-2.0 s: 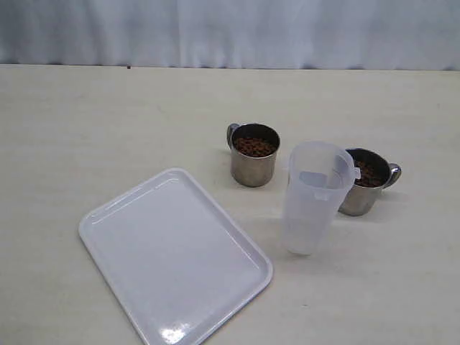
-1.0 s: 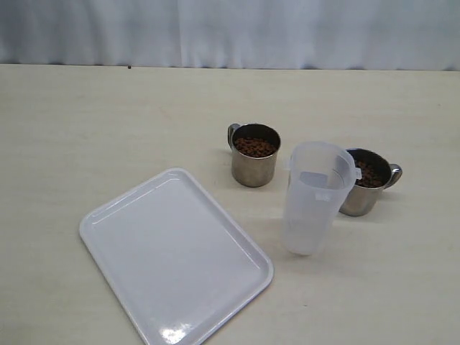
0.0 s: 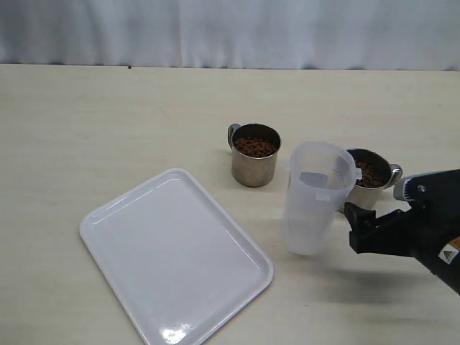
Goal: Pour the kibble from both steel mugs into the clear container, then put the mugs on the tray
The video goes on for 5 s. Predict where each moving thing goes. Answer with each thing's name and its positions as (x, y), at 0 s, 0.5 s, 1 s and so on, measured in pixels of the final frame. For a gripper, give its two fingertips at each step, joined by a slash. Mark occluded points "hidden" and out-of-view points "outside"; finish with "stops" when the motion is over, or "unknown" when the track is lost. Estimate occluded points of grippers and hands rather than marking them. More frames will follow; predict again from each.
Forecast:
steel mug: (364, 181) (367, 179) (366, 178) (365, 178) (366, 178) (413, 129) (451, 129) (415, 105) (429, 132) (429, 134) (400, 121)
right gripper: (347, 207)/(395, 190) (346, 192)/(386, 173) (344, 193)/(384, 173) (342, 193)/(381, 173) (341, 193)/(381, 173) (379, 140)/(428, 125) (417, 135)/(459, 122) (376, 107)/(421, 94) (394, 134)/(440, 118) (395, 149)/(444, 132) (372, 148)/(415, 110)

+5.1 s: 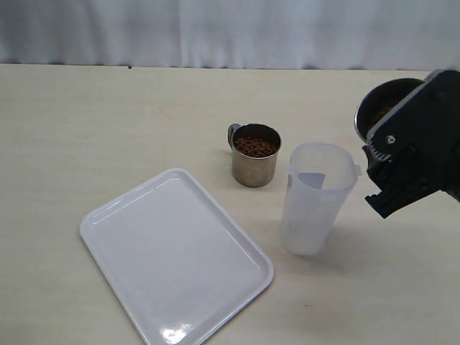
steel mug: (393, 119) (385, 114) (373, 106) (367, 107) (365, 103) (361, 101) (356, 103) (353, 104) (353, 101) stops
right gripper: (367, 147)/(408, 104) (363, 146)/(402, 91) (357, 142)/(394, 78) (356, 142)/(385, 75) (358, 139)/(378, 69) (359, 137)/(362, 66) (364, 138)/(349, 70) (368, 134)/(339, 74) (372, 130)/(333, 73) (374, 128)/(329, 72) (374, 128)/(327, 73)

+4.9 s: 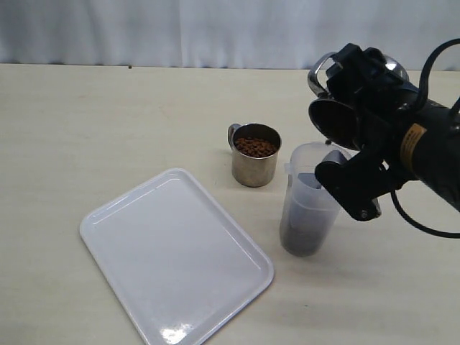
steel mug: (354, 99) (348, 100) (352, 96) (356, 94) (358, 86) (355, 71) (276, 55) (187, 92) (388, 116) (361, 153) (349, 165)
right gripper: (374, 128)/(328, 73) (371, 128)/(322, 75) (379, 119)/(317, 76) (384, 114)/(316, 78) (390, 106)/(311, 78) (380, 94)/(314, 61) (270, 99)/(293, 24) (172, 136)/(211, 81) (350, 131)/(402, 111) (342, 174)/(379, 147) (339, 185)/(369, 157)

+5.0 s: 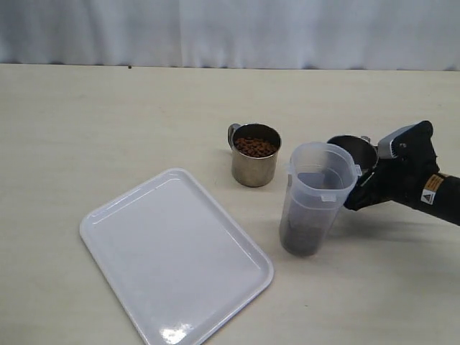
right gripper: (339, 185)/(369, 157) (348, 172)/(374, 130) (438, 186)/(459, 162) outside outside outside outside outside outside outside outside
left gripper: outside outside outside outside outside outside outside outside (98, 142)/(93, 134) (152, 161)/(135, 128) (218, 171)/(196, 127)

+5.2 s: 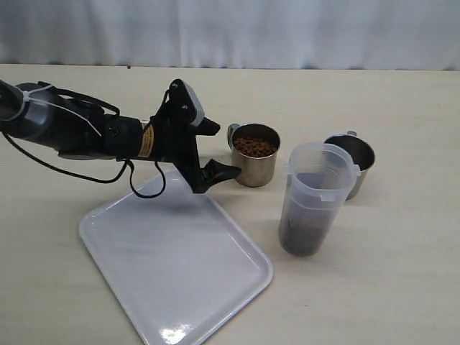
steel mug: (254, 155) (254, 155) (254, 154) (253, 151) (243, 139) (220, 94) (235, 83) (262, 99) (274, 106) (281, 104) (282, 104)
left gripper: (240, 171)/(219, 128) (264, 172)/(244, 132) (272, 173)/(253, 136) (275, 170)/(257, 136) (262, 158)/(246, 125) (236, 122)/(214, 74) (247, 117)/(227, 53) (270, 133)/(253, 65) (280, 141)/(264, 71) (286, 139)/(273, 67) (283, 140)/(279, 66)

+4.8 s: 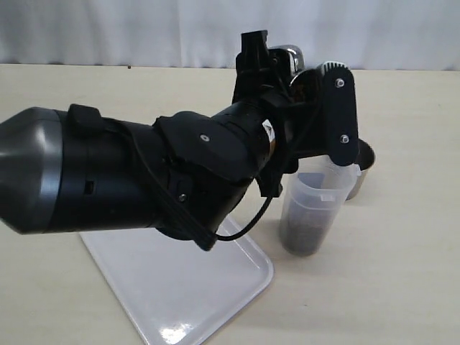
steel mug: (284, 100) (278, 110) (288, 108) (296, 104) (303, 100) (307, 100) (310, 96) (312, 93) (314, 90) (315, 88) (323, 92)
left gripper: (287, 136)/(278, 62) (277, 146)/(280, 73) (283, 143)/(295, 72) (287, 139)/(306, 69) (290, 135)/(317, 67) (289, 132)/(325, 69) (288, 126)/(332, 68) (287, 121)/(339, 68) (286, 115)/(345, 68) (284, 111)/(347, 69) (290, 111)/(356, 77)

